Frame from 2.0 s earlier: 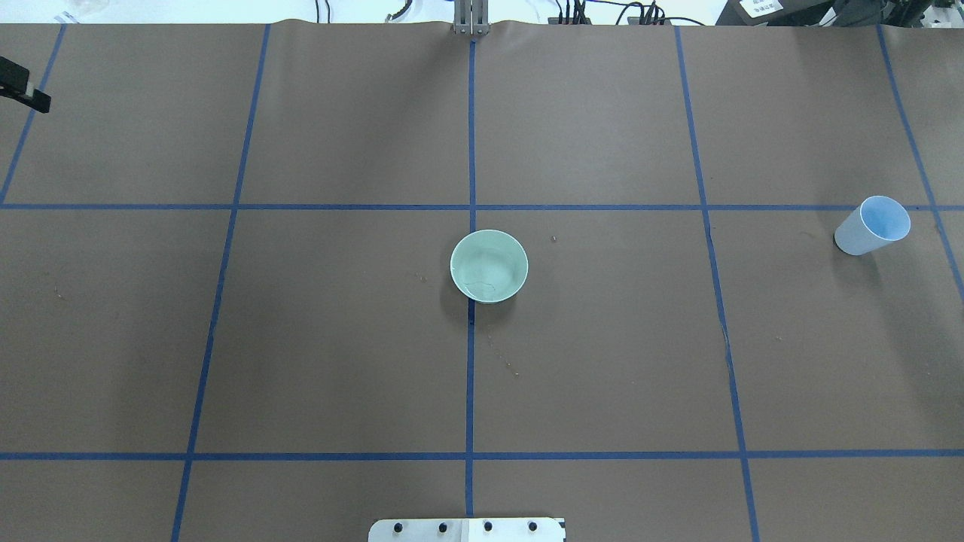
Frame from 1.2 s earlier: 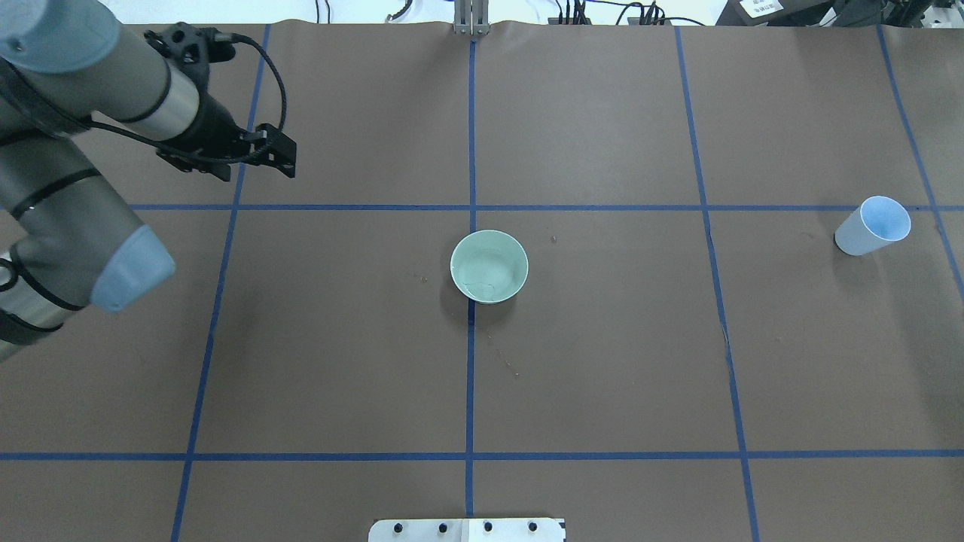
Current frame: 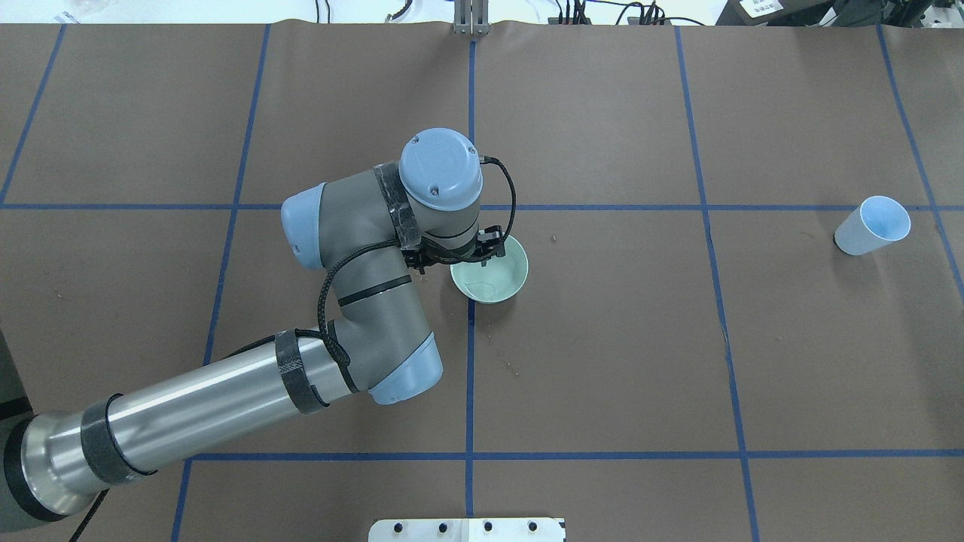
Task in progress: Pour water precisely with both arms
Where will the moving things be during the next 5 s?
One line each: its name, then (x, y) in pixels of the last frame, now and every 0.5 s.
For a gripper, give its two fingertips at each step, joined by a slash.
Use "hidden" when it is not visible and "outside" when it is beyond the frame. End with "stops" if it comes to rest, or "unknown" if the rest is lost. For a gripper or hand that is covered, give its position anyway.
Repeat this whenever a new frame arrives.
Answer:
pale green bowl: (490, 267) (490, 267) (490, 267) (490, 267) (490, 267) (490, 267) (490, 266) (493, 261) (492, 252) (475, 228) (400, 198)
robot's left gripper: (423, 265)/(478, 259) (429, 265)/(475, 262) (445, 264)/(464, 263) (448, 262)/(464, 262) (448, 261)/(464, 260) (445, 259)/(461, 259) (448, 260)/(462, 260) (458, 266)/(460, 266) (456, 258)/(458, 258) (438, 223)/(440, 223) (336, 189)/(337, 188)

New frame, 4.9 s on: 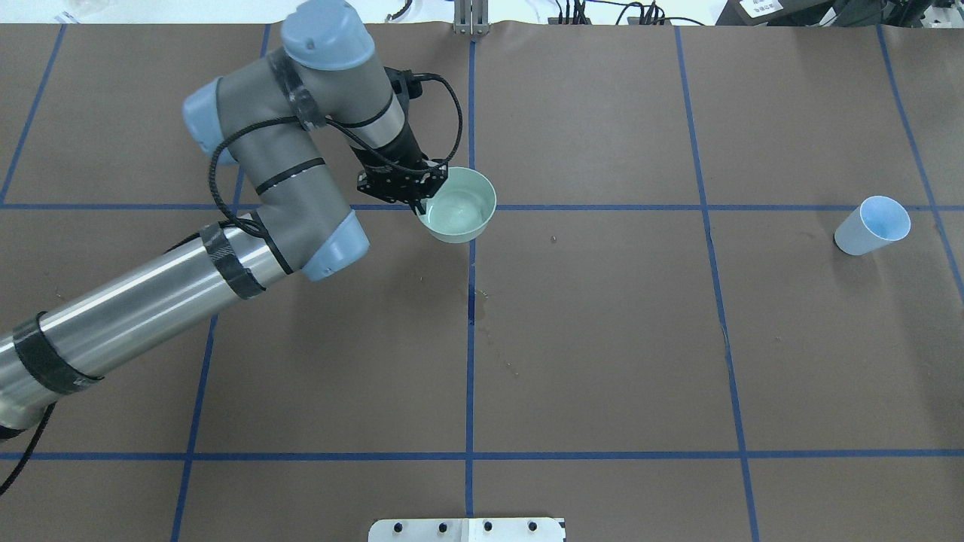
pale green bowl: (456, 205) (275, 186) (207, 205) (117, 265) (94, 282) (117, 288) (143, 296) stops
robot's left gripper: (374, 195)/(376, 195) (229, 189)/(230, 189) (127, 231)/(129, 232) (73, 274)/(74, 275) (63, 281)/(64, 281) (95, 289)/(97, 289) (112, 293)/(117, 293) (94, 289)/(130, 290) (34, 252)/(82, 254) outside outside

